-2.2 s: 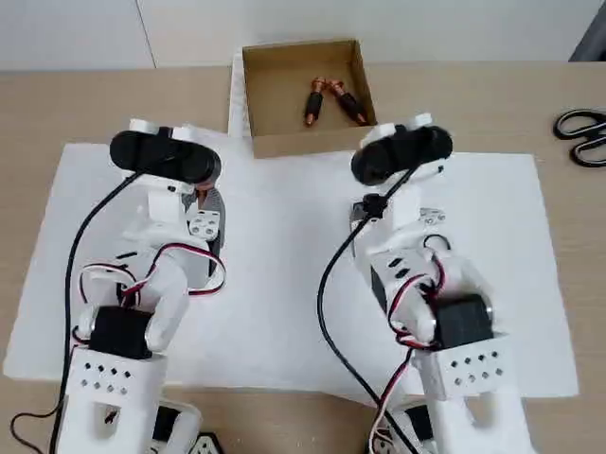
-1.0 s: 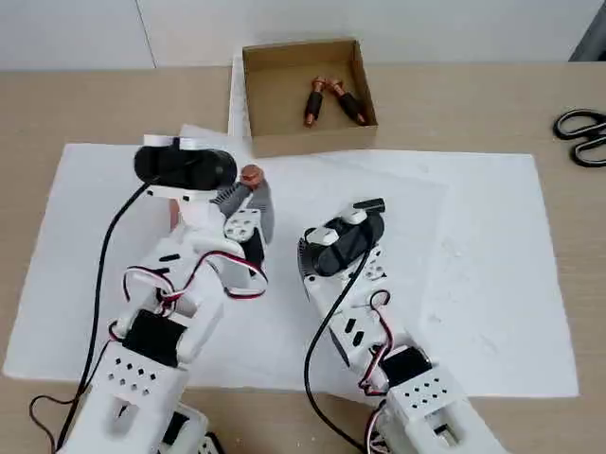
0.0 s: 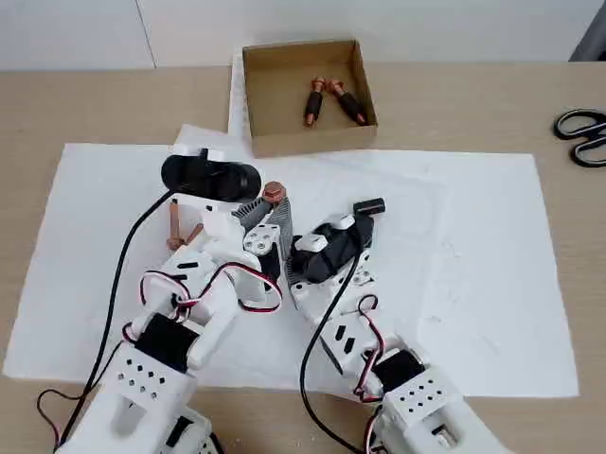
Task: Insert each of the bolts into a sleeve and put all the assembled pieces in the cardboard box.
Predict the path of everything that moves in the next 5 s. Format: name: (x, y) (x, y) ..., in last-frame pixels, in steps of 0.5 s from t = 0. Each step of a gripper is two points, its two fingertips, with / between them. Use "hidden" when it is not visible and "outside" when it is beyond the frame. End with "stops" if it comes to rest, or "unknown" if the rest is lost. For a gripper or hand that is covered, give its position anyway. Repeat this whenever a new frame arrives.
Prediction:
copper bolt: (272, 209) (274, 210) (275, 219) (277, 228) (280, 236) (283, 244) (290, 248) (291, 255) (293, 256) (308, 193) (323, 130)
black sleeve: (298, 246) (293, 252) (292, 252) (292, 253) (291, 254) (291, 254) (292, 253) (292, 256) hidden hidden hidden
left gripper: (268, 200)/(286, 198) (270, 201)/(288, 199) (271, 209)/(288, 208) (273, 218)/(290, 218) (275, 228)/(291, 229) (277, 237)/(293, 239) (281, 240)/(302, 244) (266, 229)/(309, 240) (238, 219)/(296, 223) (199, 223)/(260, 223) (161, 228)/(223, 222)
right gripper: (288, 250)/(309, 241) (283, 256)/(304, 247) (283, 257)/(303, 247) (282, 257)/(303, 247) (282, 258)/(302, 248) (281, 258)/(302, 249) (283, 256)/(304, 247) (282, 258)/(303, 249) (282, 259)/(303, 249) (297, 197)/(318, 188) (312, 134)/(334, 127)

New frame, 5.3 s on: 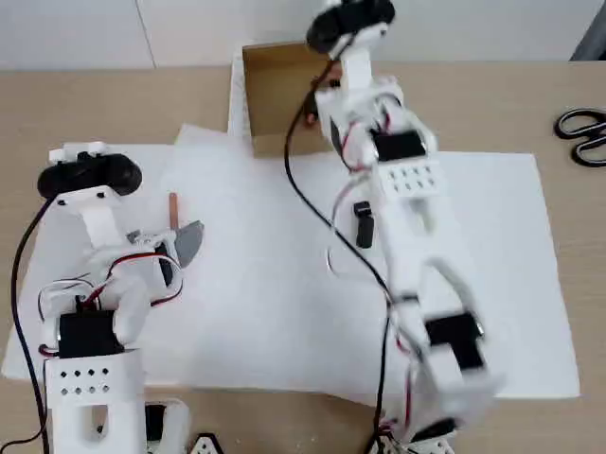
copper bolt: (332, 93) (328, 97) (331, 104) (337, 104) stops
black sleeve: (332, 92) hidden hidden hidden hidden (342, 107) (342, 107) (342, 107) (342, 107) (342, 107) hidden
left gripper: (138, 231)/(201, 222) (139, 231)/(201, 222) (139, 232)/(202, 222) (138, 230)/(201, 221) (114, 224)/(179, 213) (70, 231)/(139, 216) (53, 258)/(124, 238) (67, 269)/(133, 254) (104, 270)/(155, 262) (149, 252)/(185, 255) (173, 248)/(198, 258)
right gripper: (321, 96)/(343, 91) (318, 101)/(339, 97) (320, 108)/(344, 103) (324, 96)/(355, 90) (337, 74)/(368, 68) (384, 55)/(415, 45) (443, 44)/(471, 29) (390, 124)/(422, 119) (371, 185)/(401, 182) (359, 195)/(390, 192) (358, 196)/(389, 193)

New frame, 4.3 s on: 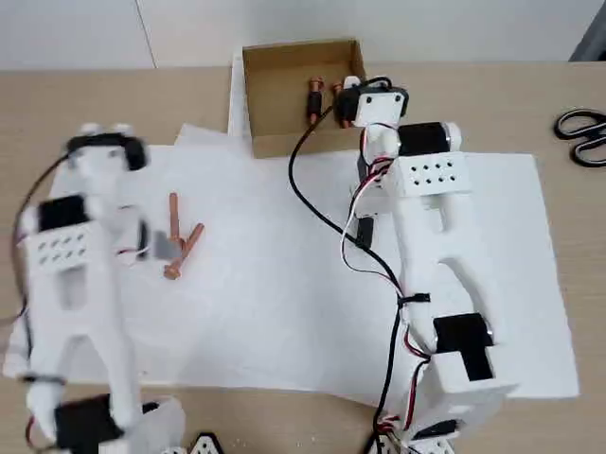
copper bolt: (185, 252) (185, 252) (195, 239) (205, 226) (215, 214) (231, 221) (241, 225) stops
left gripper: (135, 252)/(178, 250) (169, 253)/(196, 263) (181, 239)/(200, 250) (193, 225)/(204, 237) (205, 211)/(207, 224) (218, 217)/(219, 231) (224, 210)/(223, 233) (209, 193)/(219, 209) (197, 206)/(228, 200) (203, 232)/(228, 209) (218, 239)/(233, 216)

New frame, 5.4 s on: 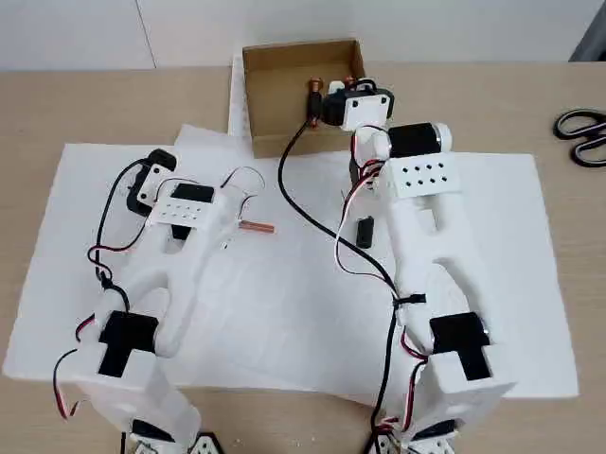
copper bolt: (241, 225) (240, 229) (234, 233) (209, 231) (214, 241) (211, 245) (210, 245) (210, 244) (207, 238) (204, 227) (203, 223)
left gripper: (221, 232)/(232, 216) (222, 227)/(232, 218) (221, 221)/(233, 216) (205, 216)/(219, 219) (210, 227)/(225, 230) (210, 230)/(235, 239) (199, 232)/(227, 238) (203, 231)/(221, 236) (204, 224)/(218, 228) (201, 213)/(215, 217) (200, 209)/(214, 212)
right gripper: (351, 199)/(383, 196) (351, 199)/(383, 196) (351, 199)/(383, 196) (351, 199)/(383, 196) (351, 199)/(383, 196) (351, 199)/(383, 196) (351, 199)/(383, 196) (351, 208)/(382, 205) (351, 218)/(379, 216) (352, 226)/(374, 226) (353, 224)/(373, 223)

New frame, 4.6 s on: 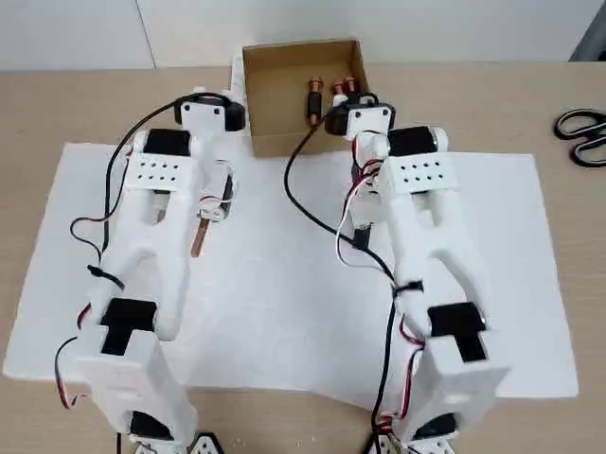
copper bolt: (204, 225) (203, 223) (202, 221) (201, 219) (177, 175) (198, 189) (206, 177) (220, 186) (241, 180) (264, 186) (280, 196)
black sleeve: (362, 235) (363, 229) (364, 223) (365, 218) hidden (347, 214) hidden (302, 248) (296, 250) (295, 251) (300, 253)
left gripper: (201, 211)/(215, 215) (200, 208)/(214, 212) (199, 205)/(214, 209) (199, 202)/(213, 206) (173, 157)/(190, 159) (191, 184)/(210, 183) (200, 170)/(219, 166) (214, 177)/(234, 174) (237, 170)/(256, 167) (260, 176)/(279, 174) (276, 185)/(295, 184)
right gripper: (352, 228)/(373, 228) (353, 223)/(373, 222) (353, 218)/(374, 216) (353, 214)/(374, 210) (352, 212)/(376, 205) (336, 221)/(360, 213) (305, 242)/(327, 233) (293, 252)/(315, 242) (285, 256)/(307, 246) (284, 257)/(306, 247) (290, 257)/(311, 248)

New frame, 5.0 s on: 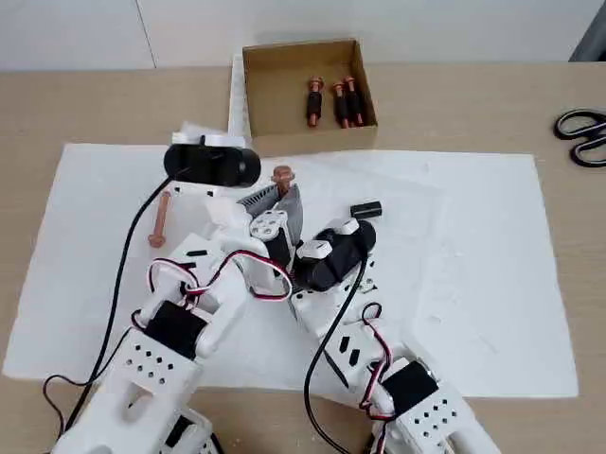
copper bolt: (280, 196) (282, 202) (283, 207) (282, 217) (282, 228) (282, 234) (288, 243) (293, 256) hidden hidden hidden
black sleeve: (300, 253) (299, 254) (297, 254) (296, 254) (294, 254) (294, 254) (294, 254) (294, 257) (306, 230) (318, 202) (318, 102)
left gripper: (276, 185)/(295, 184) (278, 191)/(297, 190) (279, 196)/(297, 195) (279, 206)/(297, 206) (277, 217)/(296, 217) (277, 224)/(296, 224) (281, 235)/(300, 236) (276, 241)/(311, 253) (196, 253)/(237, 256) (116, 265)/(163, 260) (99, 270)/(150, 264)
right gripper: (290, 257)/(311, 248) (288, 259)/(309, 249) (287, 259)/(308, 250) (285, 259)/(306, 250) (284, 259)/(305, 250) (283, 259)/(304, 250) (284, 259)/(305, 250) (285, 261)/(306, 252) (296, 234)/(317, 225) (307, 207)/(329, 198) (307, 108)/(329, 99)

